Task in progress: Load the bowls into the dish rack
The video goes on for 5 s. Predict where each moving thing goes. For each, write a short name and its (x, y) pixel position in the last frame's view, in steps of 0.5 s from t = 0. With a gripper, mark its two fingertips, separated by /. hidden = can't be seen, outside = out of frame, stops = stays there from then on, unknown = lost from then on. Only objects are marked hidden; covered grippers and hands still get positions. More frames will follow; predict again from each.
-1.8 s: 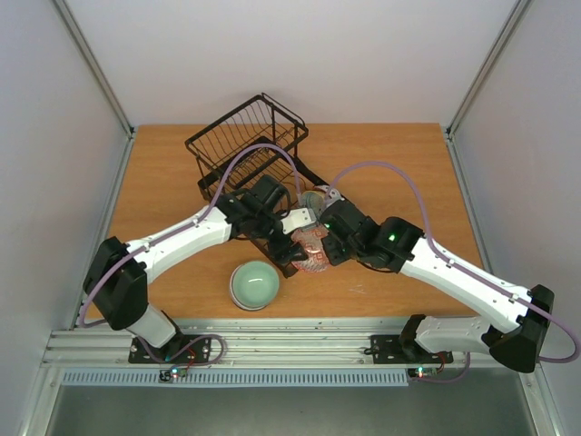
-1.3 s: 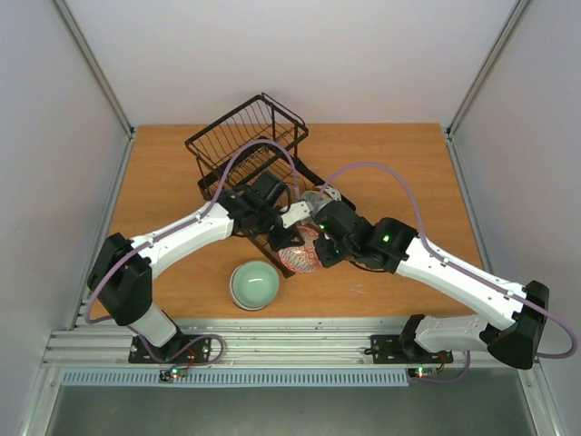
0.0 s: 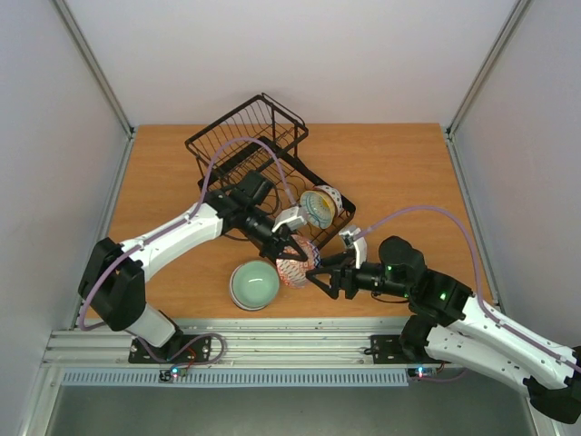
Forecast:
red and blue zigzag patterned bowl: (297, 262) (294, 261) (291, 262) (291, 268) (304, 240) hidden hidden hidden hidden hidden (310, 213)
robot's left gripper: (308, 255)/(307, 259) (306, 255)/(305, 259) (302, 255)/(301, 258) (309, 245)/(303, 265) (299, 221)/(303, 251) (261, 177)/(281, 210) (252, 174)/(275, 205) (254, 175)/(276, 207) stops
robot's right gripper: (304, 273)/(315, 257) (300, 273)/(311, 257) (295, 272)/(304, 259) (296, 278)/(304, 263) (303, 254)/(319, 237) (288, 225)/(308, 210) (293, 224)/(310, 207) (294, 228)/(309, 210) (300, 223)/(310, 211) (304, 221)/(320, 205) (290, 234)/(303, 225)

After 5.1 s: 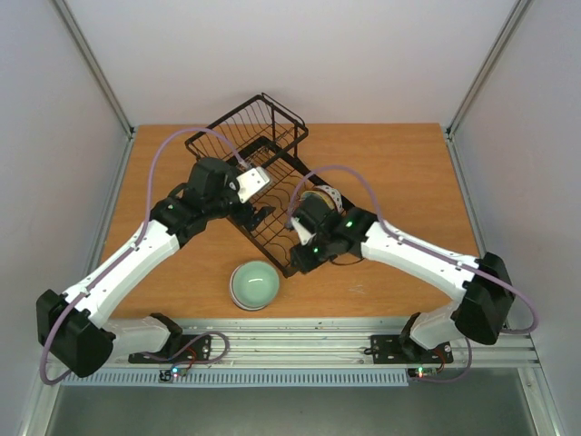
pale green bowl: (255, 283) (255, 283) (256, 283) (264, 279) (283, 261) (291, 237) (281, 229) (279, 234) (275, 244) (269, 247) (268, 247)
robot's left gripper: (255, 179)/(275, 210) (255, 179)/(275, 210) (251, 173)/(272, 203) (250, 174)/(272, 204) (260, 191)/(273, 220) (272, 215)/(277, 236) (275, 220)/(276, 221) (280, 227)/(281, 229) (278, 233)/(278, 235) (273, 235)/(273, 238) (273, 234)/(273, 237)
robot's right gripper: (284, 261)/(294, 253) (269, 280)/(277, 273) (266, 276)/(268, 275) (273, 267)/(273, 267) (296, 249)/(297, 249) (302, 222)/(303, 221) (291, 218)/(293, 217) (285, 223)/(307, 209) (285, 230)/(304, 215) (280, 245)/(296, 231) (277, 250)/(288, 235)

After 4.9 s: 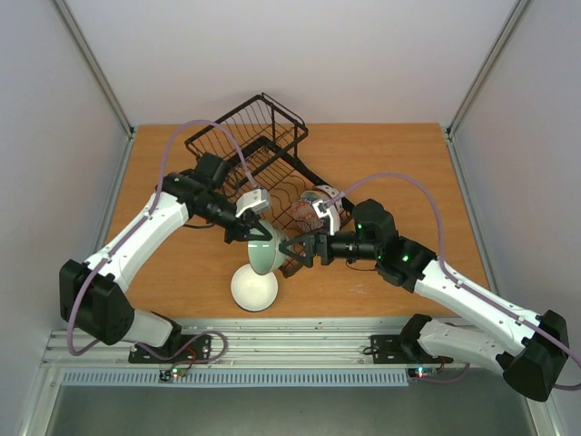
pale green bowl: (268, 247) (270, 245) (270, 244) (285, 239) (298, 234) (299, 229) (293, 226) (287, 225) (285, 223) stops
robot's left gripper: (273, 235)/(273, 237) (274, 232)/(274, 235) (274, 232)/(274, 234) (269, 212)/(274, 231) (239, 180)/(257, 207) (219, 164)/(244, 189) (215, 162)/(242, 186) (206, 157)/(235, 181) (202, 151)/(232, 175) stops
robot's right gripper: (278, 249)/(290, 234) (269, 259)/(279, 244) (266, 257)/(278, 243) (275, 247)/(294, 231) (282, 240)/(302, 221) (286, 236)/(303, 215) (279, 236)/(296, 214) (271, 237)/(287, 216) (271, 238)/(285, 216) (269, 237)/(283, 215) (272, 237)/(289, 209)

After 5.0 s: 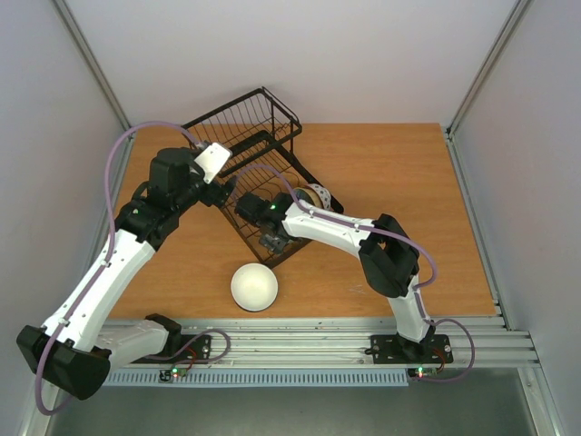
plain white bowl: (254, 287) (254, 287) (254, 287) (254, 287) (254, 287) (255, 287) (257, 279) (259, 261) (269, 244) (273, 237) (271, 237)
robot's left gripper: (204, 151)/(235, 177) (204, 151)/(236, 177) (206, 152)/(237, 178) (225, 166)/(250, 196) (234, 176)/(255, 207) (235, 177)/(256, 208) (236, 178)/(256, 208) (245, 191)/(258, 215) (254, 205)/(262, 226) (261, 223)/(264, 233) (262, 222)/(267, 238)
robot's right gripper: (272, 237)/(289, 209) (277, 227)/(296, 200) (286, 217)/(308, 194) (278, 249)/(291, 237) (261, 277)/(271, 267) (262, 272)/(265, 269) (265, 267)/(265, 267) (269, 243)/(269, 243) (281, 223)/(281, 223) (287, 217)/(287, 217) (282, 217)/(282, 217)

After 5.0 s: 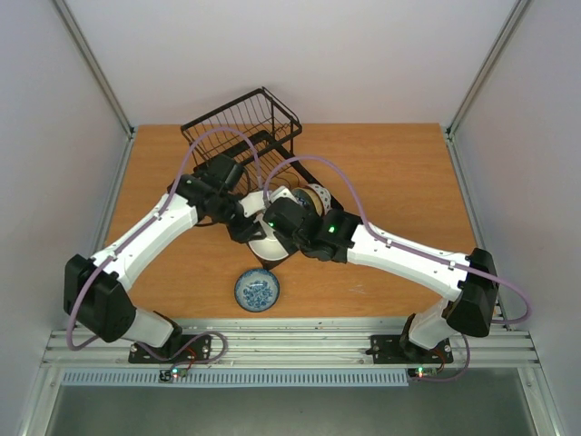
plain white bowl: (271, 237) (265, 241) (266, 239) (264, 237) (262, 235) (260, 235) (262, 234) (275, 228) (281, 226) (277, 229) (275, 228)
robot's left gripper: (262, 222)/(267, 237) (265, 226)/(266, 227) (266, 223)/(266, 225) (266, 223)/(267, 225) (265, 222)/(265, 223) (263, 222)/(263, 223) (261, 221)/(262, 223) (247, 195)/(259, 217) (205, 163)/(233, 186) (188, 156)/(219, 176) (187, 156)/(219, 175)
robot's right gripper: (282, 217)/(282, 217) (272, 223)/(287, 211) (278, 233)/(307, 216) (267, 242)/(288, 230) (265, 241)/(283, 231) (259, 244)/(274, 232) (257, 244)/(270, 234) (269, 240)/(290, 225) (267, 239)/(287, 220) (261, 236)/(278, 215) (261, 241)/(275, 219)

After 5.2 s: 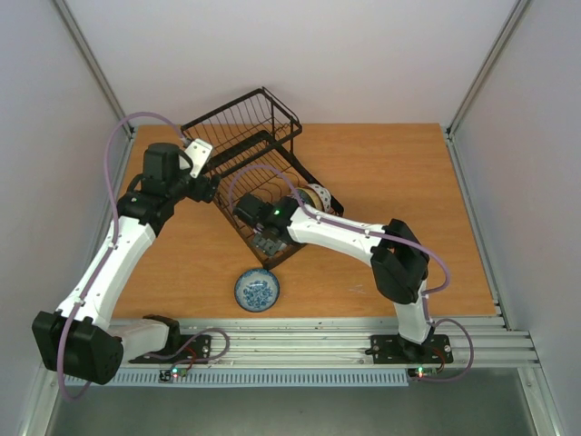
blue floral bowl: (257, 290) (257, 290) (257, 290) (257, 290) (257, 290) (257, 290) (256, 289) (263, 281) (268, 257) (272, 231) (273, 230)
robot's left gripper: (188, 156)/(220, 176) (191, 157)/(223, 177) (193, 157)/(224, 178) (196, 158)/(227, 179) (208, 166)/(235, 188) (211, 168)/(237, 191) (213, 169)/(238, 192) (224, 180)/(244, 202) (244, 200)/(252, 220) (251, 211)/(259, 232) (251, 212)/(259, 233)
robot's right gripper: (258, 241)/(272, 219) (260, 243)/(277, 216) (264, 240)/(284, 212) (270, 234)/(290, 213) (267, 281)/(278, 271) (260, 284)/(270, 275) (264, 285)/(268, 282) (273, 277)/(273, 277) (284, 236)/(284, 236) (284, 214)/(284, 214) (283, 213)/(283, 213)

